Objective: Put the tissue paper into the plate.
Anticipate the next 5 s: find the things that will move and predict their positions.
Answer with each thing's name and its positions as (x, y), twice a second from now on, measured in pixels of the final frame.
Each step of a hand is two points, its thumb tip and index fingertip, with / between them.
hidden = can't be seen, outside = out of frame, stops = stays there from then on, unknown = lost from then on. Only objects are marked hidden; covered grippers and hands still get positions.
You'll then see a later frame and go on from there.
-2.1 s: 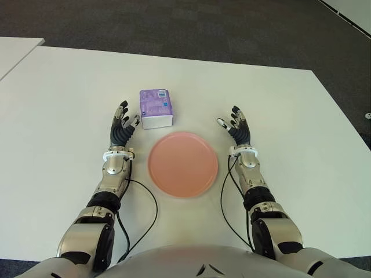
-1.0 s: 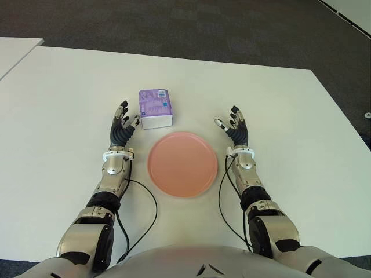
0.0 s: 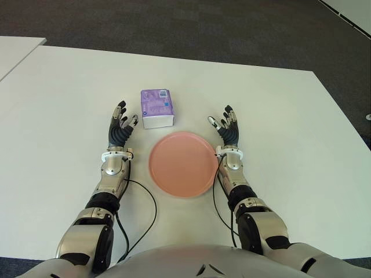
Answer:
left robot hand: (136, 116)/(123, 102) (130, 97)/(116, 79) (130, 87)/(117, 61) (147, 90)/(136, 59) (161, 103)/(156, 75) (167, 112)/(166, 86) (166, 121)/(168, 97) (166, 124)/(170, 100) (165, 124)/(171, 99) (163, 122)/(169, 96) (161, 121)/(167, 92)

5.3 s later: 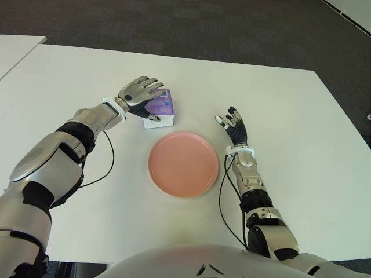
left robot hand: (160, 120)/(166, 90) (159, 122)/(165, 92) (158, 124)/(164, 94) (158, 127)/(164, 98) (160, 129)/(165, 101) (162, 129)/(166, 102) (162, 129)/(166, 102) (160, 128)/(166, 102) (155, 126)/(165, 103) (155, 127)/(164, 106) (155, 127)/(162, 107)

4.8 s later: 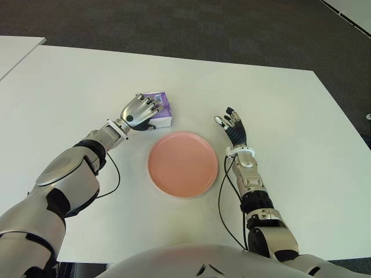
purple tissue pack: (155, 110) (154, 110) (153, 104) (155, 62) (169, 47) (187, 86) (187, 129) (183, 139) (183, 142) (181, 146) (181, 147)
left robot hand: (155, 127)/(163, 107) (155, 127)/(162, 107) (158, 120)/(161, 97) (162, 82)/(154, 47) (175, 72)/(161, 30) (188, 110)/(184, 71) (186, 147)/(195, 116) (182, 155)/(193, 126) (183, 158)/(193, 131) (180, 163)/(191, 137) (176, 167)/(194, 138)

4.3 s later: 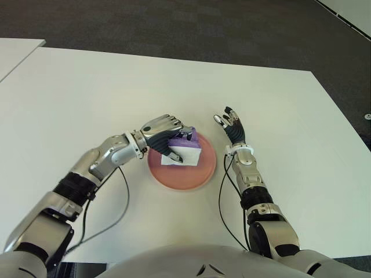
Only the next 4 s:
left robot hand: (182, 161)/(190, 137) (178, 165)/(193, 138) (173, 170)/(196, 138) (174, 168)/(199, 133) (170, 138)/(193, 100) (119, 36)/(134, 19) (120, 61)/(115, 52) (136, 88)/(122, 76) (145, 114)/(134, 100)

